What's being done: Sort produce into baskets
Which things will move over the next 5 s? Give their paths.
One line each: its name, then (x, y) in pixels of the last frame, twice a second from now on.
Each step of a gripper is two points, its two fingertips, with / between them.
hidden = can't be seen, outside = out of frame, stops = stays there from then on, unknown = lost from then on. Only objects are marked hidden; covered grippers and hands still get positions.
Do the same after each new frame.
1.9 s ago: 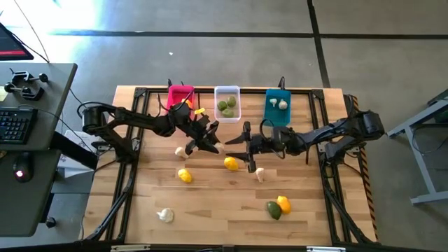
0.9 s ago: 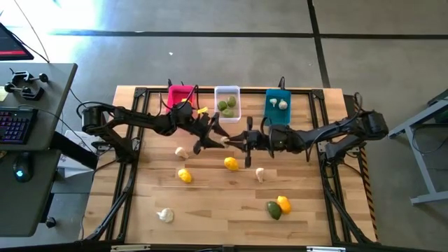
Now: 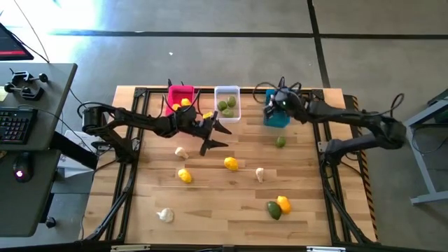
robot's left gripper: (232, 135)/(229, 145) (232, 135)/(229, 146) (232, 135)/(229, 146) (232, 135)/(229, 146) (232, 135)/(229, 146) (233, 139)/(229, 151) (233, 142)/(230, 152) (233, 147)/(232, 150) (233, 149)/(233, 149) (233, 149)/(233, 149) (233, 153)/(233, 153)
robot's right gripper: (272, 100)/(272, 100) (272, 104)/(272, 104) (268, 105)/(272, 103) (269, 95)/(272, 93) (256, 104)/(256, 104) (261, 119)/(261, 119) (265, 133)/(265, 133) (266, 148)/(266, 148) (268, 177)/(268, 177) (267, 204)/(274, 195) (268, 209)/(275, 198)

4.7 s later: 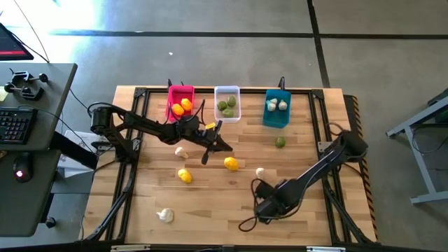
robot's left gripper: (233, 150)/(233, 150) (233, 154)/(232, 154) (233, 154)/(232, 154) (233, 154)/(233, 154) (223, 153)/(223, 153) (214, 148)/(214, 148) (213, 144)/(213, 144) stops
robot's right gripper: (268, 208)/(275, 198) (268, 209)/(276, 199) (270, 210)/(277, 201) (271, 209)/(274, 203) (255, 190)/(258, 185) (238, 145)/(240, 140) (234, 104)/(237, 100) (229, 103)/(231, 99) (231, 106)/(235, 100) (230, 103)/(235, 95) (227, 99)/(227, 99)

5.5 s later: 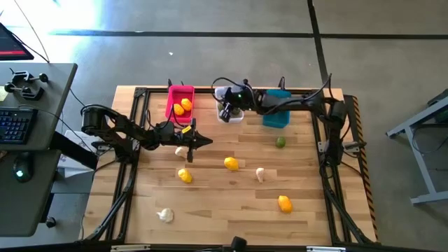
white garlic bulb: (260, 174) (260, 174) (260, 174) (260, 174) (260, 174) (260, 174) (260, 174) (260, 174) (260, 174) (260, 173) (260, 159)
robot's left gripper: (213, 142)/(213, 142) (213, 142)/(213, 142) (213, 143)/(213, 143) (213, 143)/(213, 143) (213, 142)/(213, 142) (213, 143)/(213, 143) (214, 144)/(214, 144) (223, 151)/(223, 151) stops
robot's right gripper: (219, 101)/(219, 101) (223, 113)/(223, 113) (224, 127)/(224, 127) (225, 119)/(225, 119) (222, 116)/(222, 116) (224, 116)/(224, 116) (241, 134)/(241, 134) (254, 157)/(254, 157) (256, 172)/(259, 165) (257, 177)/(261, 168) (256, 169)/(257, 166)

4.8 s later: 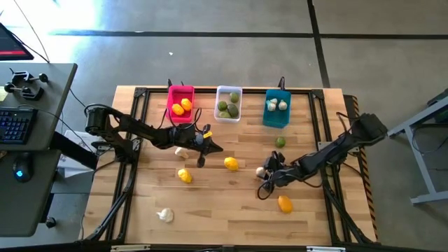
white garlic bulb: (260, 173) (258, 137) hidden hidden hidden (282, 119) hidden (283, 120) stops
yellow lemon: (231, 164) (231, 164) (231, 164) (231, 164) (231, 164) (231, 164) (231, 164) (231, 164) (229, 162) (222, 149) (206, 129)
robot's left gripper: (223, 150)/(223, 150) (225, 147)/(225, 147) (225, 147)/(225, 147) (225, 152)/(225, 152) (225, 152)/(225, 153) (227, 155)/(225, 161) (229, 154)/(226, 166) (234, 159)/(230, 170) (234, 165)/(231, 171) (223, 135)/(223, 140) (193, 100)/(196, 104)
robot's right gripper: (258, 175)/(260, 170) (256, 139)/(258, 136) (273, 109)/(276, 107) (277, 110)/(282, 108) (275, 110)/(281, 107) (269, 106)/(276, 102) (254, 122)/(260, 116) (250, 134)/(257, 125) stops

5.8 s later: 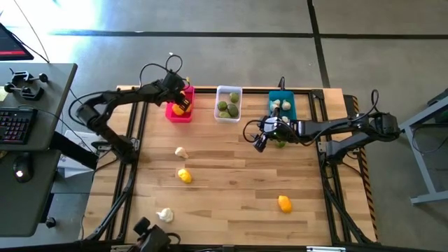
white garlic bulb: (181, 152) (181, 152) (181, 152) (181, 152) (181, 152) hidden hidden hidden (226, 134) (227, 134) (231, 129)
robot's left gripper: (178, 94)/(182, 96) (176, 91)/(183, 96) (190, 99)/(193, 104) (197, 139)/(197, 139) (181, 147)/(179, 154) (180, 148)/(177, 156) (194, 155)/(194, 158) (224, 144)/(223, 147) (228, 139)/(226, 142) (230, 138)/(228, 140) (230, 130)/(229, 136)
robot's right gripper: (251, 135)/(257, 125) (251, 135)/(257, 125) (253, 127)/(255, 124) (251, 132)/(252, 132) (251, 133)/(251, 133) (251, 134)/(251, 134) (249, 141)/(249, 141) (242, 144)/(243, 136) (236, 141)/(237, 130) (227, 138)/(227, 131) (230, 129)/(230, 128)

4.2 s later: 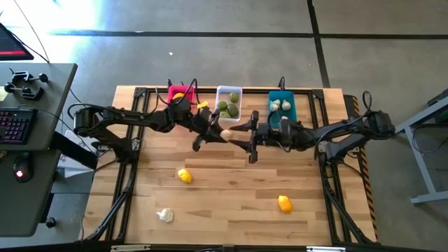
white garlic bulb: (226, 134) (227, 134) (238, 121) hidden hidden hidden hidden hidden hidden hidden hidden
robot's left gripper: (229, 137)/(228, 140) (230, 136)/(228, 140) (230, 128)/(228, 136) (227, 136)/(225, 143) (225, 144)/(225, 147) (217, 154)/(217, 154) (212, 159)/(211, 162) (202, 161)/(199, 168) (189, 165)/(183, 175) (184, 171)/(179, 181) (184, 173)/(180, 181)
robot's right gripper: (230, 140)/(231, 129) (227, 135)/(227, 134) (234, 123)/(234, 122) (261, 101)/(262, 101) (278, 101)/(278, 101) (281, 106)/(282, 106) (278, 108)/(284, 104) (261, 108)/(268, 102) (255, 117)/(261, 109) stops

